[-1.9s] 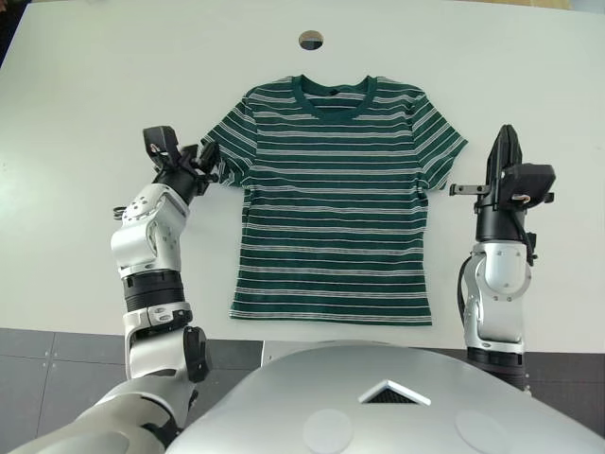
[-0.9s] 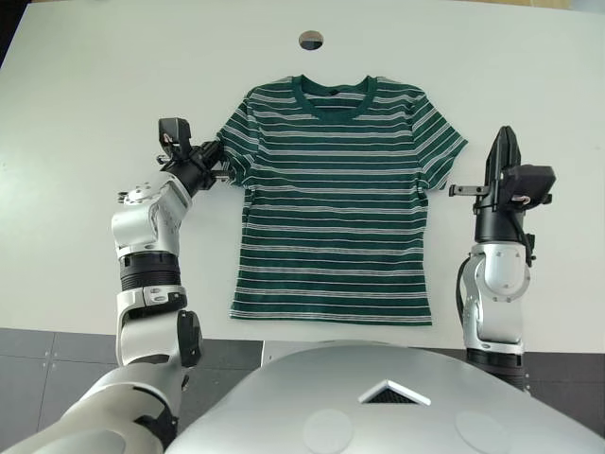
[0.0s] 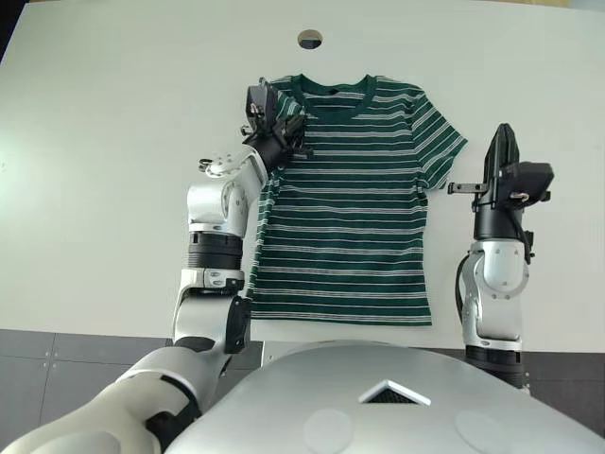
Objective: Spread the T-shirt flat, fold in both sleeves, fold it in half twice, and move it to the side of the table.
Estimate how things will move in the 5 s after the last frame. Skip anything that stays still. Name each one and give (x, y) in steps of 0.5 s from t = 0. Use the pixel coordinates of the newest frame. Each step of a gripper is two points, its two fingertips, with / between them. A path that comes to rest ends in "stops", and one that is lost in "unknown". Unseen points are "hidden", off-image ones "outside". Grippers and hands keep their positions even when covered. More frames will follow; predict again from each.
left gripper: (302, 115)/(305, 116) (298, 113)/(315, 113) (281, 52)/(304, 51) (262, 23)/(286, 24) (250, 45)/(264, 48) (249, 88)/(254, 94) (240, 151)/(245, 169) (236, 209)/(240, 237) (251, 247)/(247, 274) (264, 264)/(256, 287) (274, 268)/(266, 284)
right gripper: (502, 124)/(508, 124) (473, 112)/(493, 111) (459, 129)/(472, 127) (447, 131)/(454, 129) (414, 122)/(419, 120) (387, 153)/(392, 142) (419, 218)/(424, 186) (442, 273)/(446, 228) (432, 289)/(427, 262) (424, 294)/(418, 280) (419, 291)/(416, 287)

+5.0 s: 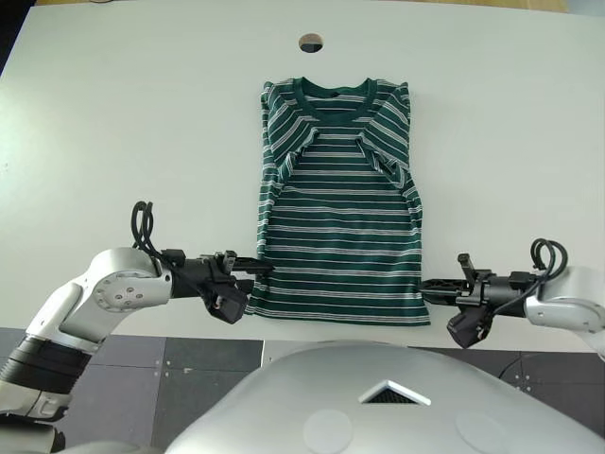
green striped T-shirt: (337, 205) (337, 205) (337, 212) (337, 221) (335, 176) (335, 155) (335, 150) (339, 164) (345, 182) (347, 195) (347, 197)
left gripper: (274, 268)/(266, 284) (271, 273)/(267, 279) (270, 286)/(268, 289) (264, 282)/(260, 288) (257, 166)/(256, 164) (264, 114)/(264, 110) (240, 72)/(251, 73) (262, 108)/(271, 111) (298, 165)/(302, 169) (319, 203)/(320, 207) (319, 212)/(319, 215)
right gripper: (419, 291)/(416, 287) (416, 290)/(414, 287) (423, 294)/(421, 291) (431, 300)/(426, 295) (429, 193)/(430, 194) (418, 123)/(420, 127) (437, 57)/(451, 50) (416, 114)/(427, 106) (382, 202)/(386, 196) (354, 240)/(354, 236) (348, 205)/(348, 202)

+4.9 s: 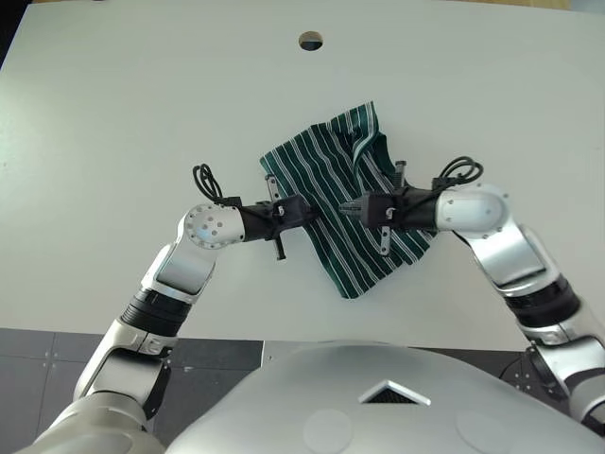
green striped T-shirt: (346, 201) (352, 185) (358, 187) (357, 200) (357, 216) (356, 215) (356, 215) (356, 215) (357, 214) (360, 202) (363, 185)
left gripper: (318, 211)/(319, 215) (322, 215)/(322, 219) (322, 211)/(322, 215) (316, 206)/(316, 210) (309, 183)/(309, 190) (303, 192)/(301, 204) (296, 226)/(290, 245) (307, 251)/(298, 267) (312, 263)/(308, 268) (304, 229)/(301, 239) (305, 171)/(304, 172)
right gripper: (339, 210)/(339, 206) (384, 187)/(384, 184) (431, 180)/(432, 176) (426, 217)/(427, 212) (423, 230)/(423, 224) (419, 225)/(416, 215) (407, 258)/(399, 245) (399, 272)/(390, 263) (406, 268)/(402, 263) (407, 239)/(401, 230) (419, 196)/(418, 197)

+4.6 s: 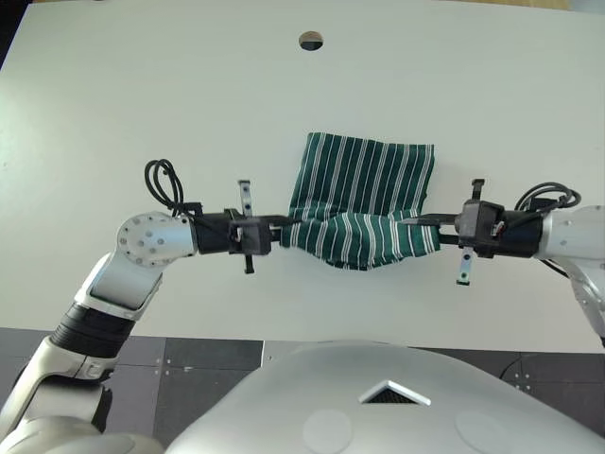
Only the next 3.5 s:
green striped T-shirt: (361, 200) (364, 182) (358, 169) (357, 167) (367, 167) (427, 177) (487, 187) (523, 193)
left gripper: (302, 220)/(299, 232) (305, 159)/(305, 157) (308, 142)/(303, 129) (273, 78)/(274, 72) (245, 26)/(251, 27) stops
right gripper: (406, 233)/(400, 221) (422, 187)/(423, 191) (422, 149)/(424, 159) (381, 133)/(386, 135) (360, 125)/(366, 120) (416, 149)/(421, 144) (472, 174)/(476, 168) (506, 188)/(510, 183)

